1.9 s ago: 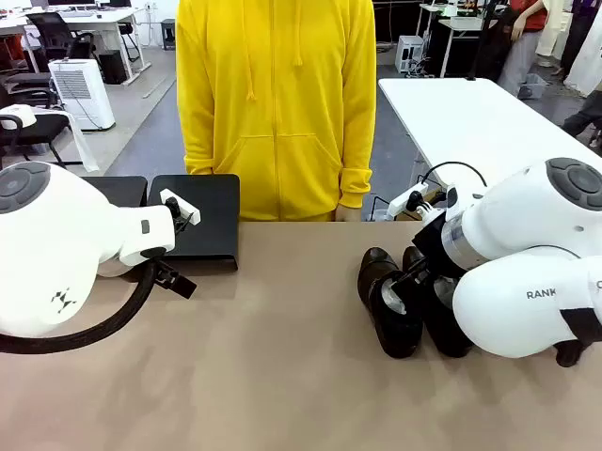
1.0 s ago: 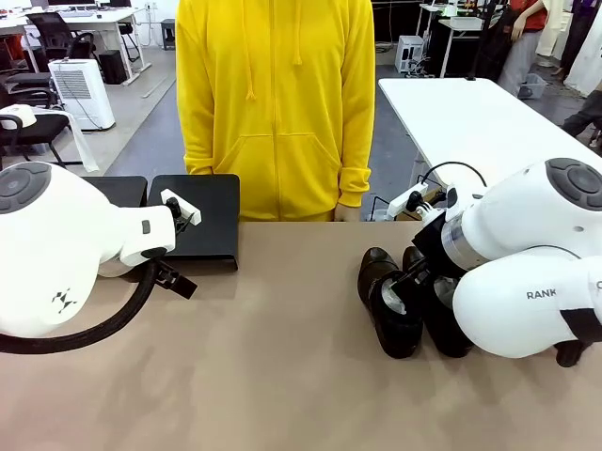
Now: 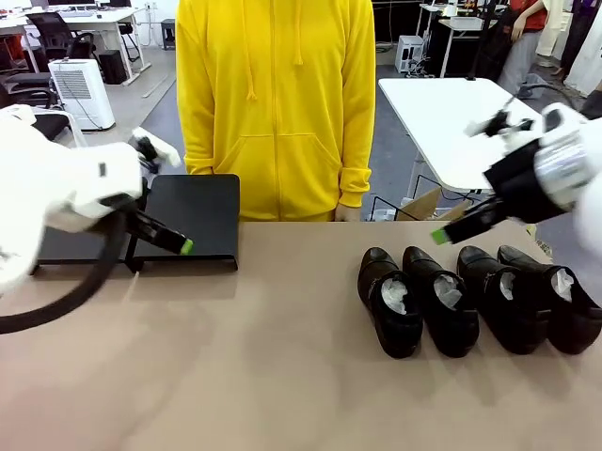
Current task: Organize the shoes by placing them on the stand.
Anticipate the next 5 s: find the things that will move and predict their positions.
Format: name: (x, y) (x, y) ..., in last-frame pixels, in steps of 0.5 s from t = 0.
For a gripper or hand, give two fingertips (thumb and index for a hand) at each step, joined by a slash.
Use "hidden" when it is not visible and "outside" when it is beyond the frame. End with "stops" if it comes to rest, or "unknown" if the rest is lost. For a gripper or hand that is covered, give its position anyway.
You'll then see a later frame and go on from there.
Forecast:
black leather shoe: (503, 300) (503, 300) (503, 300) (503, 300) (495, 285) (401, 180) (345, 144) (315, 134) (303, 127) (298, 121) (301, 116)
hand on the right: (338, 228)/(345, 241) (361, 222)/(371, 229) (385, 216)/(397, 218) (463, 264)/(504, 259) (467, 269)/(519, 261) (385, 160)/(390, 192) (334, 123)/(332, 167) (313, 115)/(310, 157) (321, 112)/(304, 147) (323, 110)/(302, 141) (326, 108)/(303, 137)
robot's left gripper: (187, 247)/(152, 225) (116, 219)/(88, 203) (112, 217)/(85, 204) (108, 216)/(79, 203) stops
robot's right gripper: (468, 217)/(435, 236) (555, 237)/(540, 244) (577, 242)/(560, 242) (578, 243)/(561, 245) (578, 243)/(562, 245) (579, 241)/(558, 244) (549, 232)/(512, 239) (492, 264)/(445, 278) (475, 276)/(438, 286) (466, 278)/(444, 282) (439, 290)/(417, 292)

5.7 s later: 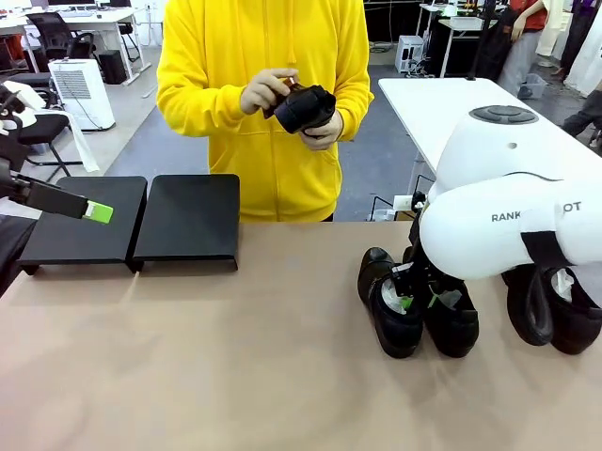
black leather shoe: (389, 303) (389, 303) (388, 303) (388, 303) (376, 309) (318, 341) (277, 367) (275, 362) stops
black leather shoe: (306, 109) (310, 110) (305, 118) (304, 137) (304, 151) (303, 153) (304, 145) (302, 120) (310, 113) (324, 108) (328, 111)
brown wooden shoe brush: (281, 97) (269, 113) (274, 109) (278, 123) (286, 133) (278, 150) (269, 135) (266, 107) (283, 107) (293, 103) (294, 100)
hand on the left: (281, 83)/(298, 72) (267, 101)/(281, 98) (268, 96)/(281, 99) (273, 110)/(287, 118) (285, 119)/(303, 123) (276, 133)/(292, 145) (267, 122)/(281, 132) (256, 94)/(265, 98) (273, 95)/(287, 87) (291, 90)/(308, 81) (292, 85)/(310, 77)
hand on the right: (330, 106)/(304, 132) (332, 107)/(307, 133) (332, 109)/(314, 134) (329, 112)/(321, 140) (324, 115)/(319, 146) (320, 117)/(314, 149) (323, 115)/(316, 145) (327, 110)/(318, 140) (333, 105)/(313, 139) (345, 107)/(317, 137) (345, 107)/(310, 134)
robot's left gripper: (108, 216)/(79, 204) (108, 216)/(79, 204) (108, 216)/(80, 204) (108, 216)/(80, 204) (108, 216)/(80, 204) (108, 216)/(79, 204) (108, 216)/(79, 204) (108, 216)/(79, 204) (108, 216)/(79, 204) (108, 216)/(79, 204) (148, 221)/(118, 203)
robot's right gripper: (425, 304)/(404, 305) (422, 314)/(402, 315) (415, 316)/(414, 316) (416, 316)/(414, 316) (406, 315)/(404, 315) (339, 370)/(337, 370) (298, 386)/(294, 385) (312, 376)/(282, 371) (326, 374)/(273, 364) (327, 375)/(273, 366) (344, 360)/(287, 351)

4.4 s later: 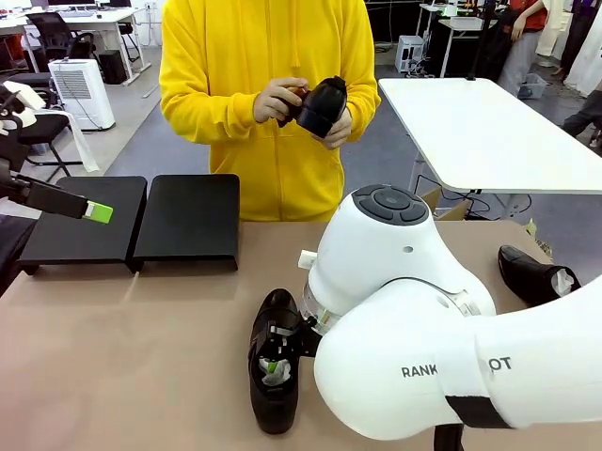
black leather shoe: (322, 108) (329, 110) (325, 116) (334, 120) (339, 129) (345, 128) (349, 127) (359, 133) (365, 133) (361, 127) (368, 116)
brown wooden shoe brush: (293, 104) (294, 99) (296, 101) (301, 102) (309, 110) (316, 114) (319, 111) (311, 123) (307, 121) (325, 107) (334, 106)
hand on the left: (291, 91)/(308, 83) (291, 85)/(309, 76) (294, 86)/(313, 80) (301, 88)/(320, 81) (311, 97)/(333, 93) (319, 99)/(339, 97) (324, 96)/(343, 93) (316, 108)/(337, 105) (309, 107)/(330, 103) (324, 95)/(345, 88) (326, 95)/(347, 91)
hand on the right: (343, 106)/(317, 137) (347, 108)/(314, 135) (335, 103)/(295, 127) (344, 109)/(311, 148) (355, 110)/(338, 160) (359, 108)/(346, 158) (363, 105)/(348, 158) (351, 111)/(352, 165) (353, 111)/(350, 163) (355, 106)/(335, 143) (357, 103)/(342, 122)
robot's left gripper: (108, 216)/(79, 204) (125, 219)/(96, 204) (238, 248)/(199, 231) (289, 296)/(240, 288) (322, 340)/(269, 332) (324, 355)/(271, 345) (334, 357)/(281, 349) (334, 362)/(283, 354) (326, 363)/(293, 360) (308, 362)/(297, 361) (303, 364)/(300, 364)
robot's right gripper: (327, 375)/(273, 366) (333, 369)/(278, 360) (436, 314)/(374, 289) (498, 299)/(437, 260) (480, 302)/(419, 266) stops

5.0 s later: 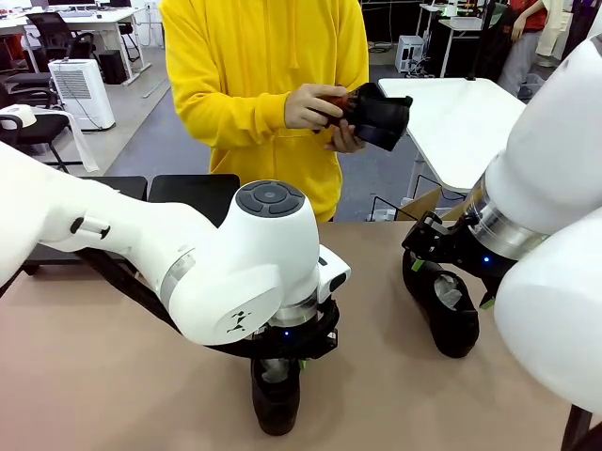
black leather shoe: (276, 363) (267, 359) (103, 285) (26, 169) (54, 164) (37, 173) (47, 182) (50, 193) (47, 195) (49, 198) (53, 205)
black leather shoe: (368, 116) (372, 107) (357, 115) (356, 134) (344, 136) (342, 129) (347, 113) (361, 107) (366, 117) (345, 141) (345, 160)
brown wooden shoe brush: (334, 106) (324, 107) (329, 102) (325, 117) (343, 105) (337, 103) (337, 105) (326, 109) (299, 120) (245, 140) (256, 146)
hand on the left: (326, 95)/(347, 91) (319, 98)/(339, 96) (326, 90)/(346, 85) (326, 102)/(348, 97) (344, 90)/(369, 82) (337, 88)/(360, 90) (332, 90)/(355, 103) (322, 95)/(341, 105) (301, 107)/(312, 121) (248, 126)/(250, 148) (259, 133)/(262, 154)
hand on the right: (357, 103)/(342, 122) (359, 98)/(348, 114) (354, 103)/(336, 125) (354, 109)/(356, 163) (351, 120)/(346, 162) (353, 120)/(340, 153) (355, 116)/(328, 138) (355, 109)/(336, 132) (355, 105)/(340, 137) (341, 111)/(329, 158) (335, 130)/(353, 153)
robot's left gripper: (303, 364)/(300, 364) (297, 359)/(294, 358) (123, 284)/(120, 283) (46, 178)/(43, 178) (70, 169)/(68, 169) (55, 177)/(52, 177) (64, 185)/(62, 185) (62, 196)/(59, 196) (63, 199)/(60, 199) (65, 201)/(62, 201) (74, 199)/(50, 196)

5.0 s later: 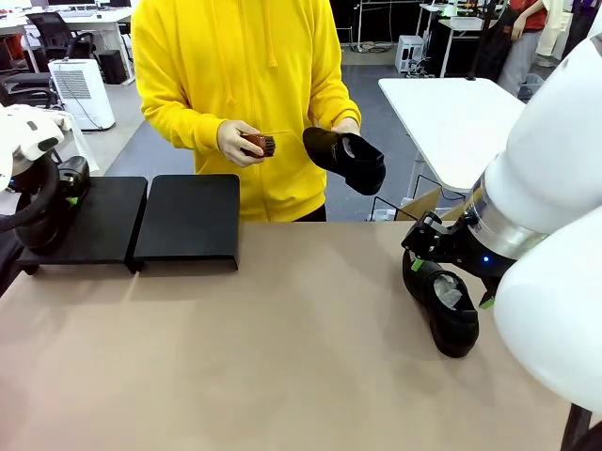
black leather shoe: (345, 160) (424, 229) (489, 287) (498, 300) (502, 303) stops
black leather shoe: hidden hidden hidden hidden hidden hidden hidden (551, 300) (551, 300) (551, 300) (534, 277)
brown wooden shoe brush: (256, 146) (270, 154) (281, 161) (281, 163) (282, 163) (274, 161) (264, 158) (257, 156) (266, 154) (277, 161) (274, 164)
hand on the left: (259, 133)/(262, 154) (274, 141)/(274, 164) (286, 149)/(283, 172) (288, 151)/(283, 175) (288, 151)/(285, 175) (279, 149)/(279, 172) (269, 146)/(271, 169) (261, 144)/(264, 166) (270, 142)/(273, 164) (282, 149)/(280, 172) (279, 153)/(275, 176)
hand on the right: (335, 130)/(353, 153) (407, 201)/(438, 207) (466, 260)/(507, 253) (470, 268)/(513, 262) (478, 258)/(513, 257) (408, 236)/(428, 239) (349, 220)/(359, 226) (338, 218)/(345, 224) (396, 203)/(408, 204) (489, 236)/(517, 234) (511, 251)/(546, 250)
robot's left gripper: (74, 199)/(50, 196) (70, 186)/(41, 184) (73, 193)/(46, 190) (92, 195)/(63, 191) (106, 206)/(76, 202) (105, 240)/(77, 236) (101, 257)/(73, 254) stops
robot's right gripper: (480, 301)/(420, 265) (480, 301)/(420, 265) (480, 301)/(420, 265) (480, 302)/(420, 265) (494, 320)/(424, 286) (507, 336)/(431, 311) (511, 312)/(437, 292) (483, 273)/(424, 265) (482, 273)/(423, 265) (455, 304)/(400, 301) (468, 330)/(405, 327)

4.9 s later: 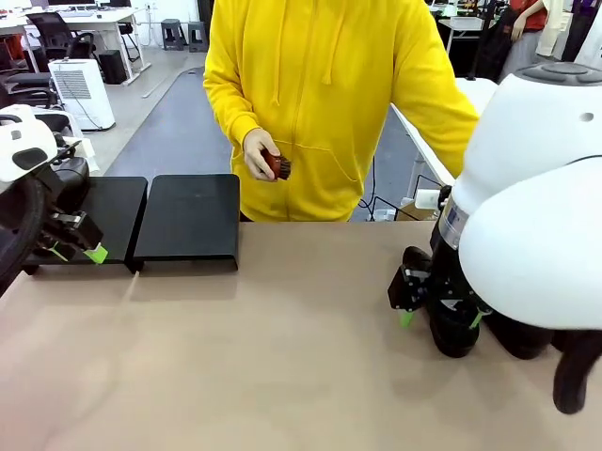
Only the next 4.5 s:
black leather shoe: (441, 302) (441, 302) (441, 302) (441, 302) (441, 302) (441, 302) (441, 302) (439, 302) (436, 299) (380, 288)
black leather shoe: (551, 300) (467, 188) (346, 145) (302, 137) (294, 131) (298, 128) (302, 127) (309, 124) stops
brown wooden shoe brush: (274, 165) (274, 159) (248, 150) (236, 146) (253, 111) (280, 104) (292, 105) (283, 110) (293, 103) (283, 105)
hand on the left: (279, 154)/(274, 178) (279, 146)/(278, 171) (252, 137)/(252, 162) (237, 134)/(239, 157) (255, 96)/(258, 109) (281, 91)/(293, 90) (293, 93)/(309, 87) (283, 97)/(299, 91) (293, 90)/(311, 84) (283, 92)/(298, 86)
hand on the right: (527, 272)/(566, 265) (448, 164)/(463, 191) (338, 121)/(339, 167) (303, 113)/(297, 159) (300, 107)/(291, 153) (314, 106)/(301, 148) (325, 107)/(310, 147) (328, 103)/(310, 145) stops
robot's right gripper: (467, 323)/(405, 320) (472, 347)/(406, 343) (474, 347)/(408, 344) (477, 305)/(419, 312) (448, 292)/(401, 298) (444, 305)/(399, 310) (437, 312)/(403, 315) (428, 313)/(417, 314) (428, 310)/(426, 310) (369, 291)/(367, 291)

